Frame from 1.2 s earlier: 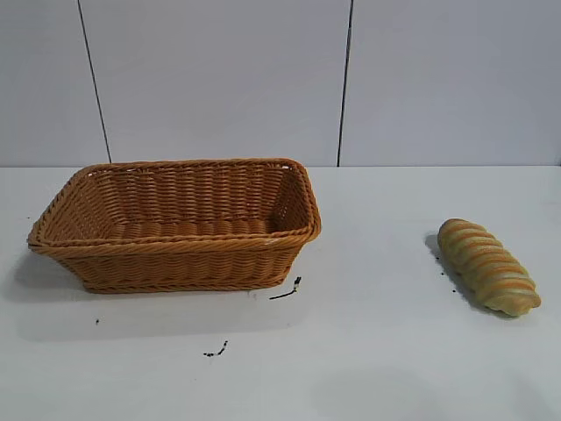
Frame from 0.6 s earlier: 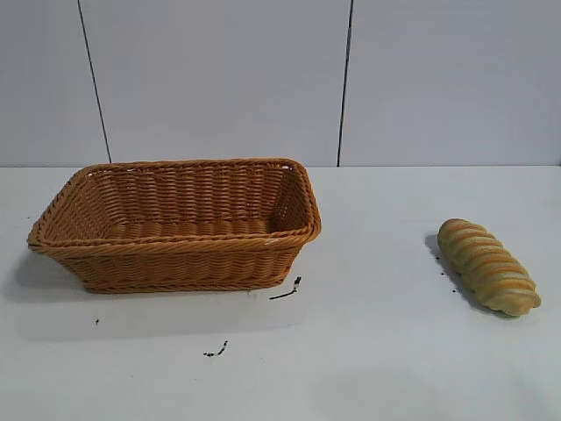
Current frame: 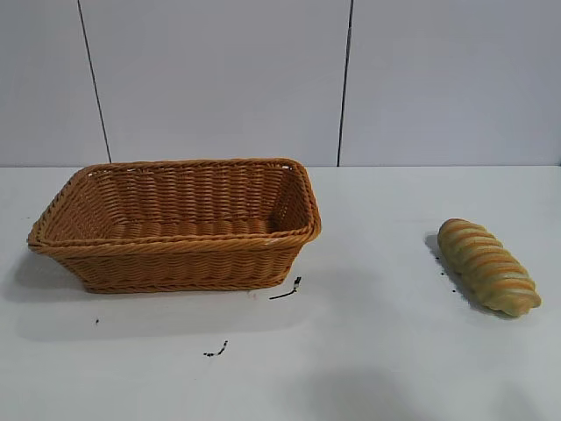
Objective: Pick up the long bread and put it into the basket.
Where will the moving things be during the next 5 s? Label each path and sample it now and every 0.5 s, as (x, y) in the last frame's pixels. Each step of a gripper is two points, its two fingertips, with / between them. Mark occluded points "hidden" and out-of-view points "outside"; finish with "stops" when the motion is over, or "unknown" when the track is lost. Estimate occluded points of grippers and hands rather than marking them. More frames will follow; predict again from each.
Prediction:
long ridged bread loaf: (487, 267) (487, 267) (487, 267) (487, 267) (488, 268) (491, 222) (423, 172) (296, 153) (189, 145) (185, 186) (173, 204)
black robot gripper: outside outside (478, 194)/(559, 189) (448, 239)/(529, 236) (451, 268)/(510, 263) (466, 223)/(509, 215) (400, 175)/(438, 165) (276, 160)/(306, 149) (171, 154)/(194, 143) (168, 196)/(192, 184) (175, 171)/(217, 152)

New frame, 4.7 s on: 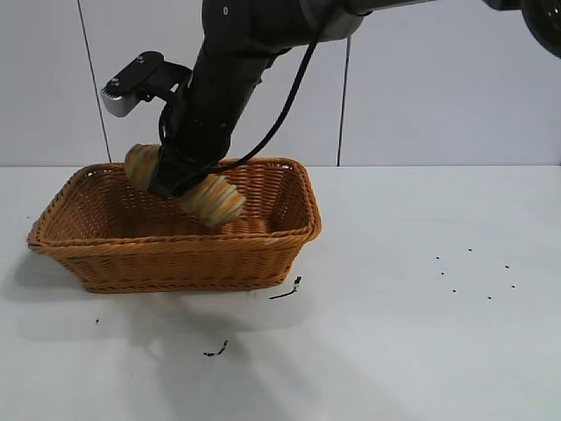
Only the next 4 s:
long ridged bread loaf: (184, 185) (167, 215) (159, 231) stops
black robot gripper: (166, 196)/(190, 182) (180, 157)/(232, 135) (270, 128)/(338, 111) (409, 123)/(480, 119) (472, 122)/(547, 120) (547, 116)/(559, 112) outside outside outside

